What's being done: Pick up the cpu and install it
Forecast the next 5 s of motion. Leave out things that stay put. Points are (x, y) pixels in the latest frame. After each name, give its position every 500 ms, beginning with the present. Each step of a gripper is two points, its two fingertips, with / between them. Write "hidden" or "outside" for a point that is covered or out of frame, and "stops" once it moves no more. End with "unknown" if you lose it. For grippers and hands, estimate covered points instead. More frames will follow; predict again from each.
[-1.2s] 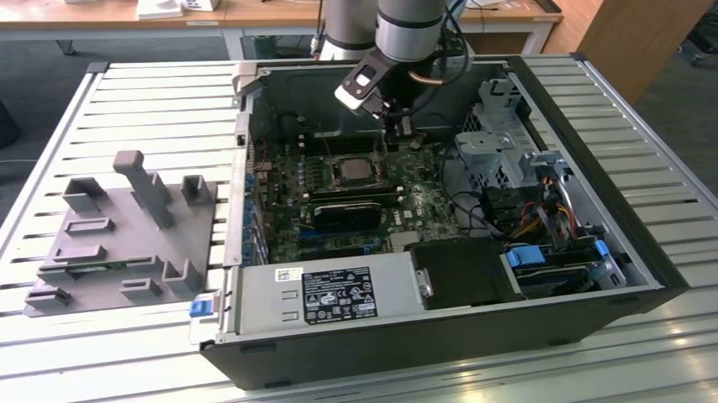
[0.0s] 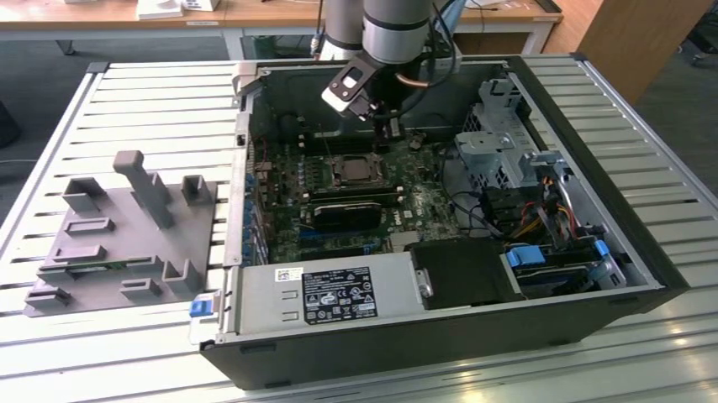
metal CPU socket lever: (378, 163) (376, 164) (375, 165) (373, 165) (372, 166) (369, 166) (367, 168) (365, 169) (364, 171) stops
gripper: (381, 160)/(380, 160) (374, 161)/(374, 161) (370, 162)/(370, 162) (368, 164)/(367, 164) (363, 166)/(363, 166) (357, 167)/(357, 167) (355, 168)/(355, 168) (351, 170)/(351, 170) (347, 172)/(347, 172) stops

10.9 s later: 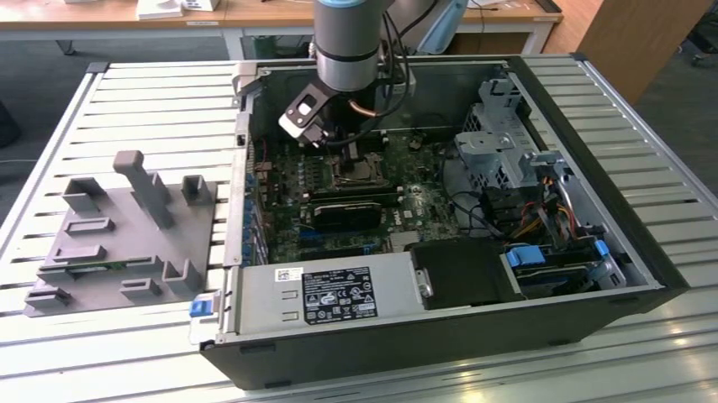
gripper: (348, 178)/(348, 177) (349, 178)/(349, 178) (352, 178)/(352, 178) (353, 174)/(353, 174) (357, 173)/(356, 173) (358, 173)/(358, 173) (359, 173)/(359, 173) (359, 172)/(359, 172) (359, 170)/(359, 170) stops

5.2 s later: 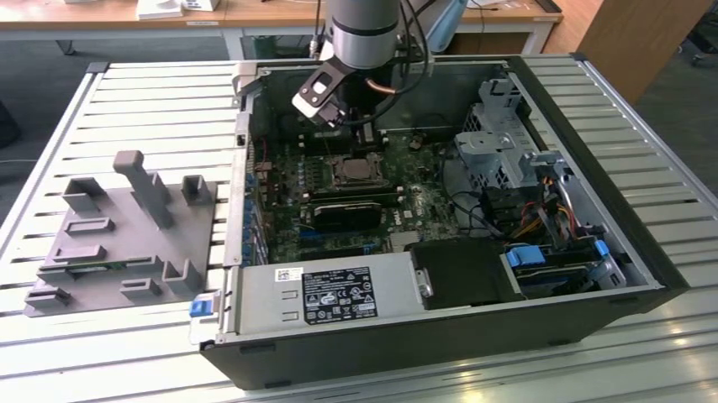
gripper: (359, 164)/(359, 164) (360, 162)/(360, 162) (360, 159)/(360, 159) (360, 157)/(360, 156) (360, 153)/(360, 153) (361, 150)/(361, 150) (361, 146)/(361, 146) stops

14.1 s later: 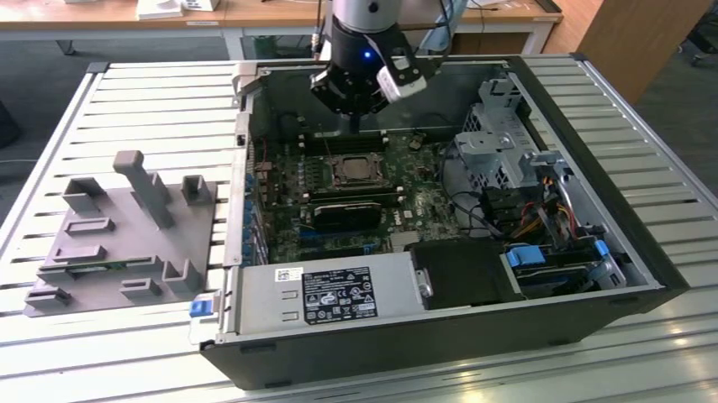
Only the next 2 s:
gripper: (353, 139)/(353, 139) (351, 141)/(351, 141) (342, 142)/(341, 142) (336, 143)/(336, 143) (331, 144)/(331, 144)

